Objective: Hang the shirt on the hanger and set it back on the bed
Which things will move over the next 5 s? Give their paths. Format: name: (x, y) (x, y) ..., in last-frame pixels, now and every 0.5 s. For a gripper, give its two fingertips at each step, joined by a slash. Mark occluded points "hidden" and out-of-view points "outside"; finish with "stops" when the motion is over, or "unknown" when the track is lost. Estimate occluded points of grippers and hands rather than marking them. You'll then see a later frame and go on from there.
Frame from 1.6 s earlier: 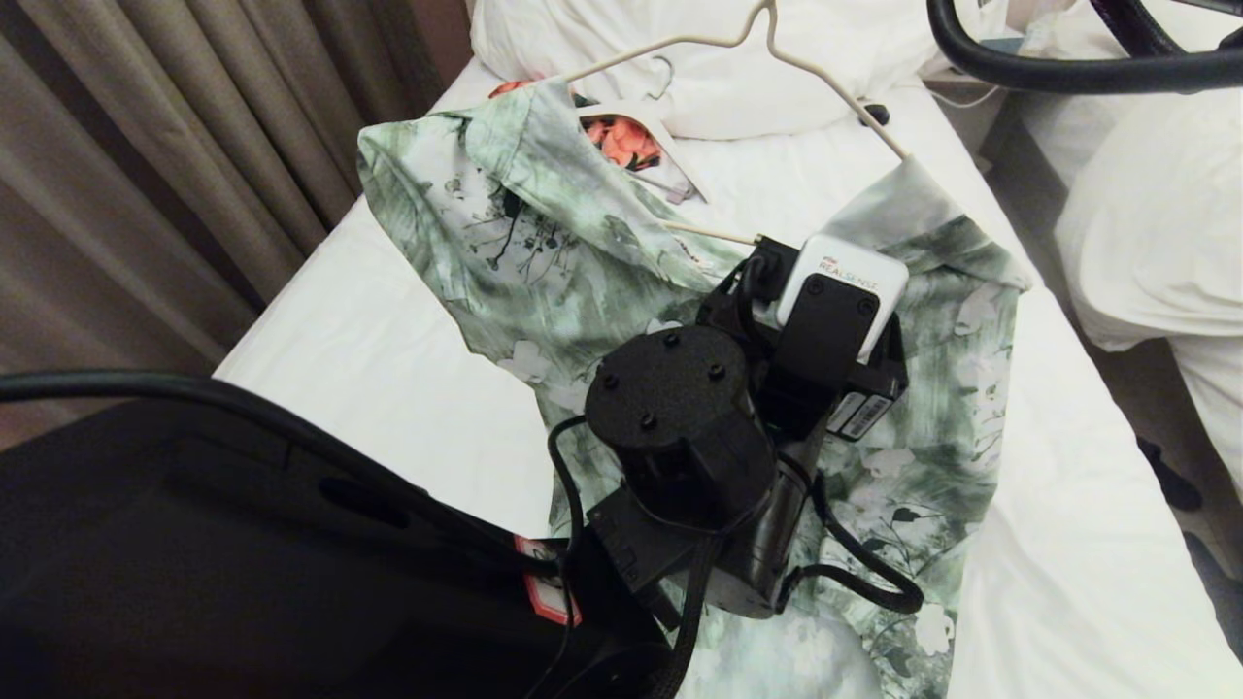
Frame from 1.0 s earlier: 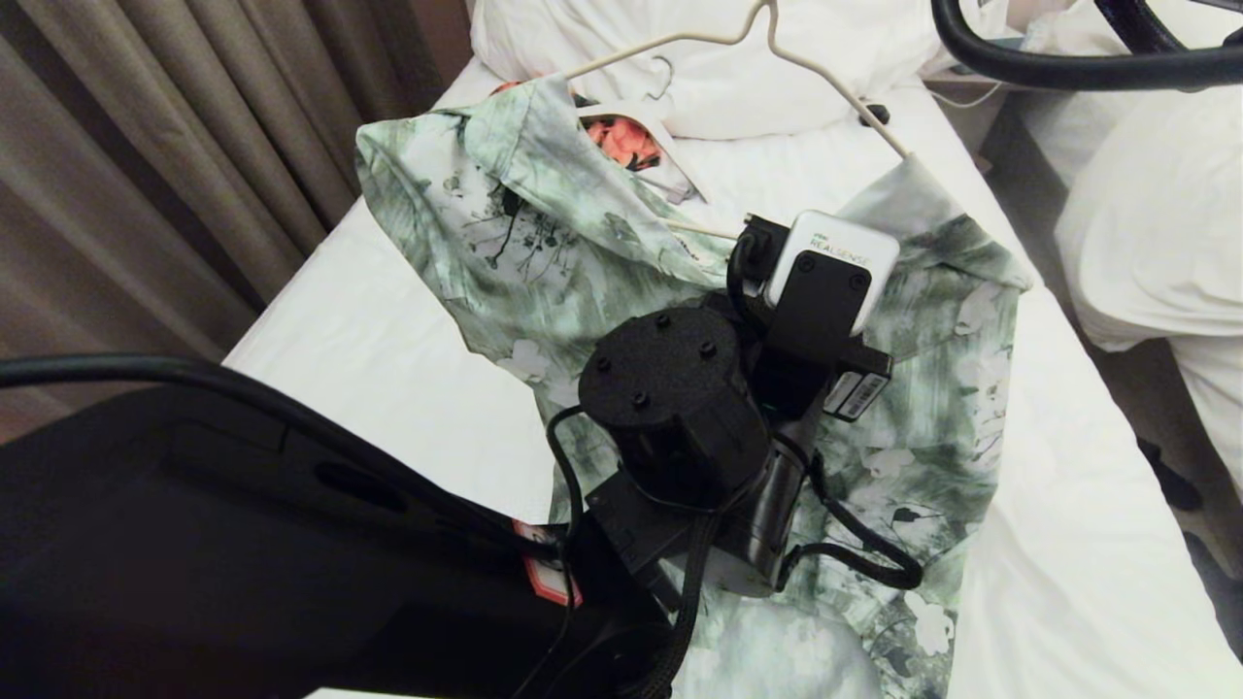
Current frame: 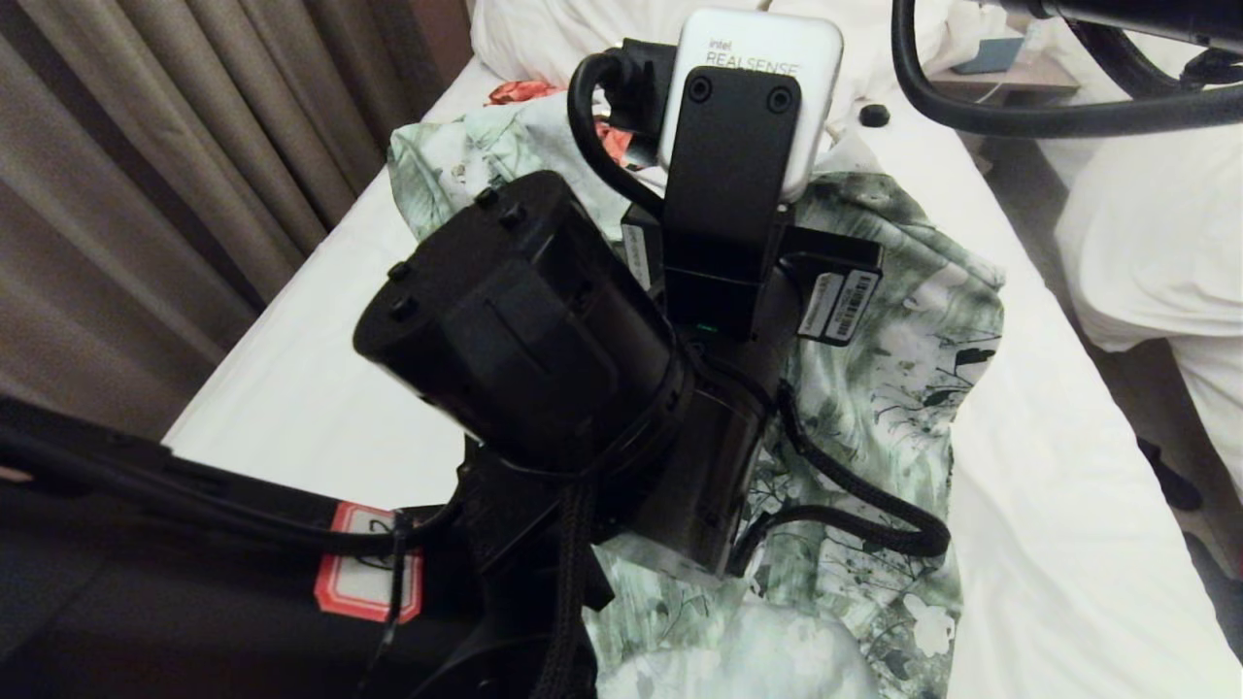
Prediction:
green floral shirt: (728, 398) (727, 393) (726, 388) (722, 384) (713, 379) (713, 393) (710, 402) (711, 407) (719, 417) stops
cream wire hanger: (723, 140) (716, 128) (709, 117) (699, 112) (699, 111) (699, 133) (695, 151) (693, 159) (689, 163) (688, 163) (689, 177)
robot's left gripper: (786, 172)/(789, 173) (685, 188)/(687, 188) (649, 167)/(651, 167) (656, 114)/(659, 114) (632, 128)/(635, 128) (595, 133)/(659, 145) (574, 174)/(692, 201) (624, 194)/(778, 233) (749, 248)/(759, 251) (761, 245)/(763, 246) (621, 253)/(623, 254)

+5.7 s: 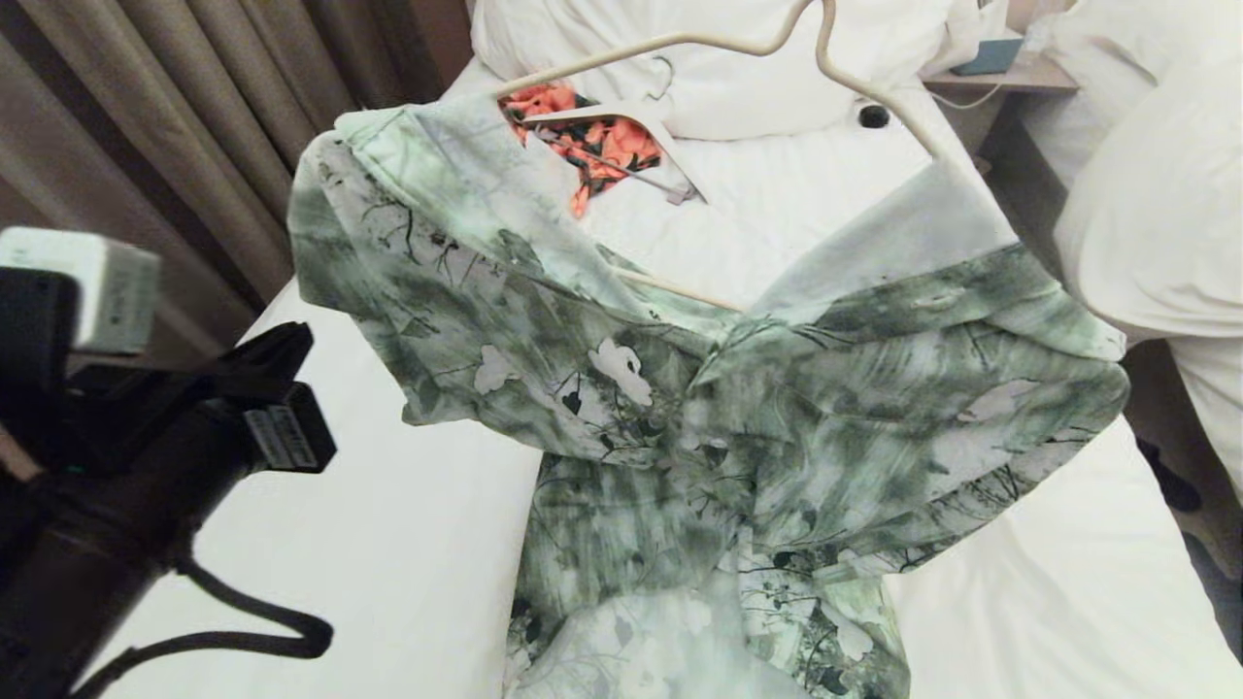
green floral shirt: (699, 398) (727, 428) (750, 437) (763, 422) (790, 407) (816, 392) (827, 371) (859, 329) (923, 311) (850, 329) (845, 364)
cream wire hanger: (742, 179) (786, 212) (815, 224) (831, 199) (848, 166) (864, 137) (885, 111) (938, 29) (1020, 29) (992, 66) (1038, 95)
robot's left gripper: (308, 336)/(311, 337) (243, 448)/(245, 448) (255, 451)/(257, 451) (254, 451)/(256, 451) (246, 445)/(248, 445) (218, 390)/(221, 390) (210, 384)/(212, 384) (168, 379)/(170, 379) (140, 381)/(143, 380) (94, 379)/(97, 379) (64, 390)/(66, 389)

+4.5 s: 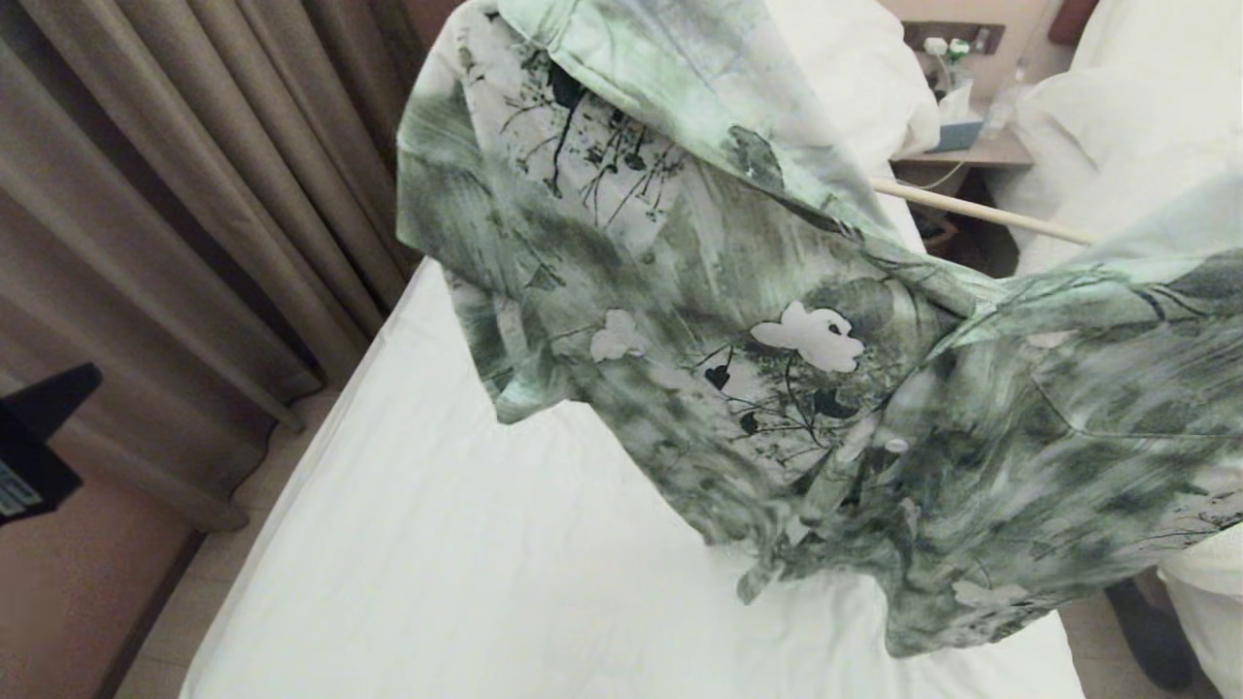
green floral shirt: (845, 330) (845, 366) (853, 387) (882, 397) (875, 407) (874, 409) (874, 411) (874, 404) (872, 395) (858, 398) (855, 392)
cream wire hanger: (991, 68) (1042, 97) (1067, 128) (1047, 150) (1023, 160) (1005, 164) (989, 168) (972, 164) (951, 160) (906, 168) (893, 159)
robot's left gripper: (92, 379)/(95, 379) (62, 392)/(64, 391) (47, 370)/(50, 370) (77, 289)/(80, 289) (139, 141)/(141, 140) (261, 131)/(262, 131) (310, 103)/(311, 103) (396, 121)/(397, 120) (457, 126)/(459, 125) (583, 165)/(585, 163) (564, 211)/(619, 162)

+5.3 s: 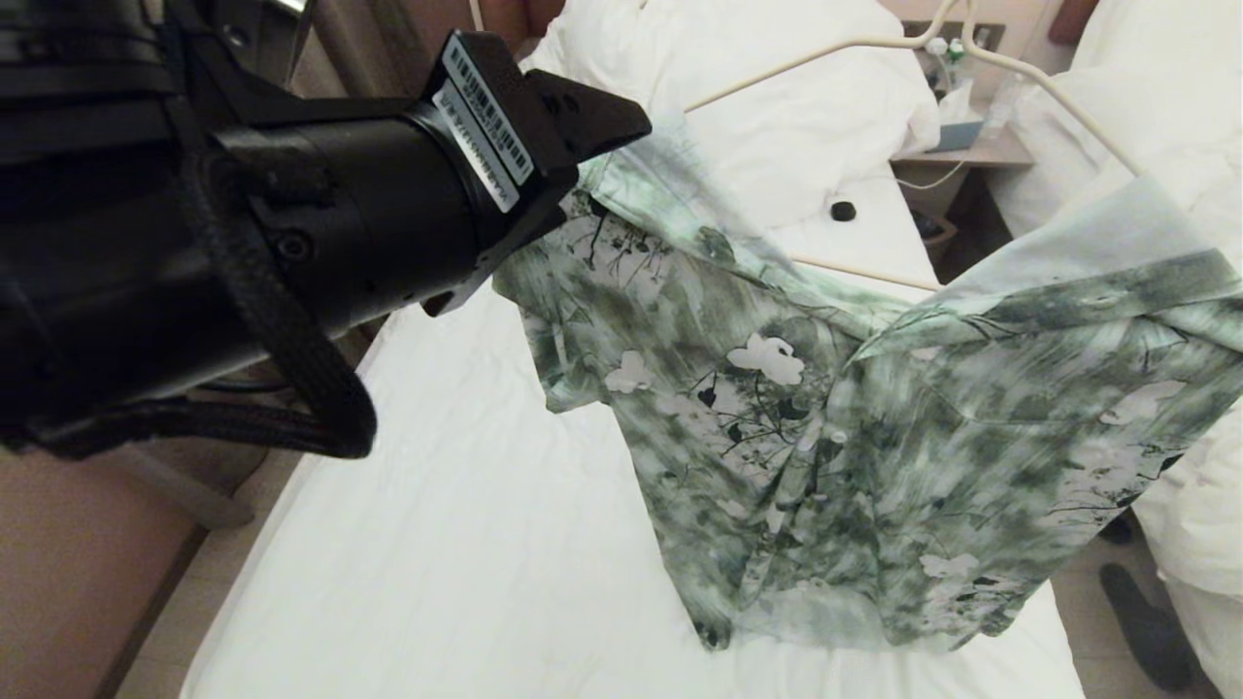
green floral shirt: (855, 392) (852, 387) (850, 382) (847, 382) (847, 382) (853, 377) (861, 375) (853, 372) (846, 365) (818, 348) (811, 338)
cream wire hanger: (893, 157) (890, 148) (887, 140) (879, 142) (878, 146) (879, 144) (880, 142) (879, 141) (875, 140) (861, 130) (832, 111)
robot's left gripper: (558, 209)/(648, 131) (573, 207)/(688, 113) (597, 189)/(727, 78) (637, 185)/(779, 75) (672, 198)/(830, 105) (679, 203)/(832, 135) (698, 182)/(790, 145) (720, 144)/(722, 143) (621, 82)/(623, 80) (579, 85)/(580, 84) (479, 66)/(480, 65)

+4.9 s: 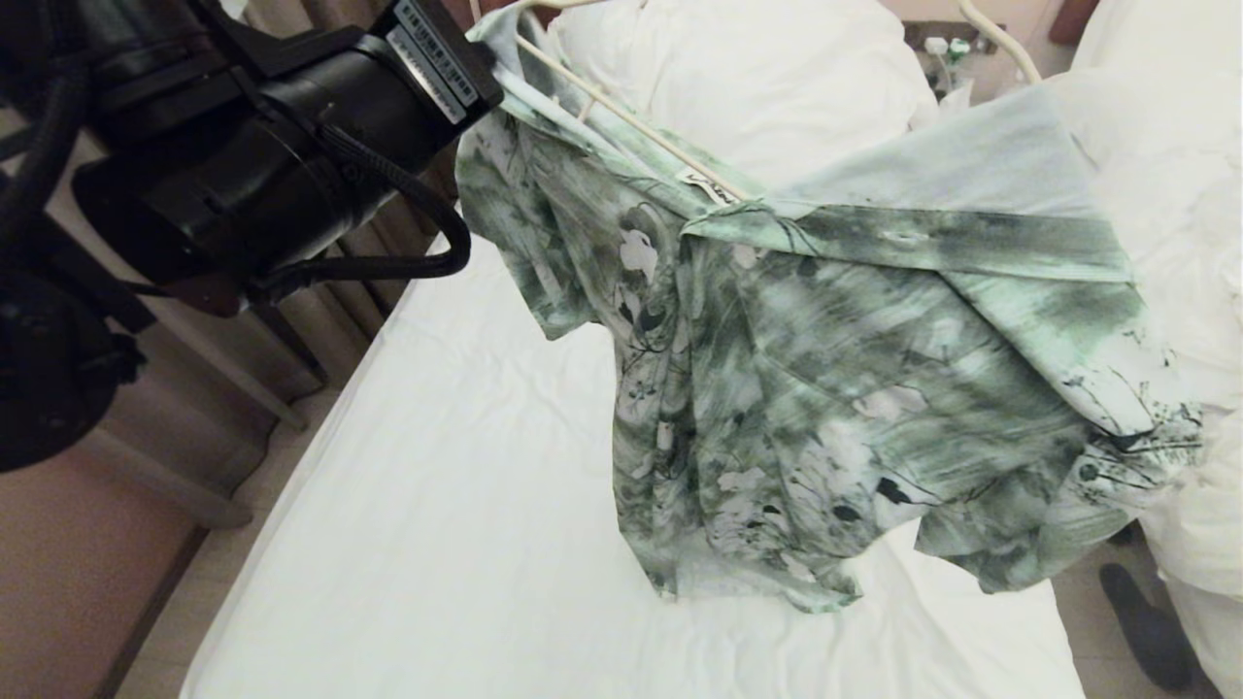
green floral shirt: (812, 328) (805, 371) (757, 495) (706, 505) (674, 514) (669, 518) (661, 518) stops
cream wire hanger: (835, 107) (825, 122) (825, 140) (844, 134) (874, 134) (920, 161) (960, 219) (980, 278) (972, 344) (910, 444) (813, 461)
robot's left gripper: (494, 67)/(496, 66) (530, 149)/(531, 148) (613, 261)/(615, 260) (558, 267)/(560, 266) (523, 332)/(524, 331) (516, 400)/(520, 399) (481, 427)/(531, 426) (425, 443)/(474, 442) (334, 442)/(336, 442) (131, 443)/(133, 442) (22, 476)/(25, 475)
robot's right gripper: outside outside outside outside outside outside outside outside (1037, 57)/(1039, 60) (879, 235)/(882, 237) (777, 320)/(779, 321)

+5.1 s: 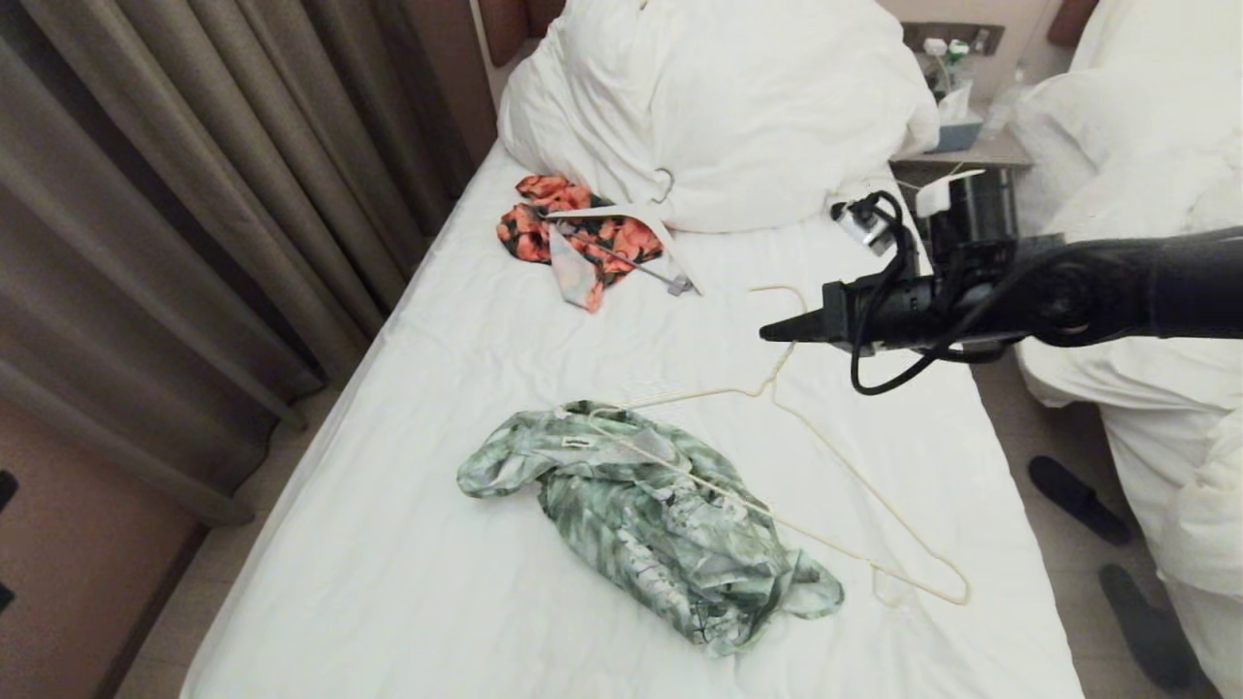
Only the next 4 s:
cream wire hanger: (787, 466) (736, 511) (722, 540) (721, 547) stops
robot's left gripper: (3, 489)/(6, 488) outside outside outside outside outside outside outside outside
robot's right gripper: (762, 336)/(764, 337) (723, 406)/(725, 406) (713, 454)/(738, 455) (767, 476)/(816, 472) (843, 464)/(847, 463) (989, 419)/(991, 418) outside outside outside

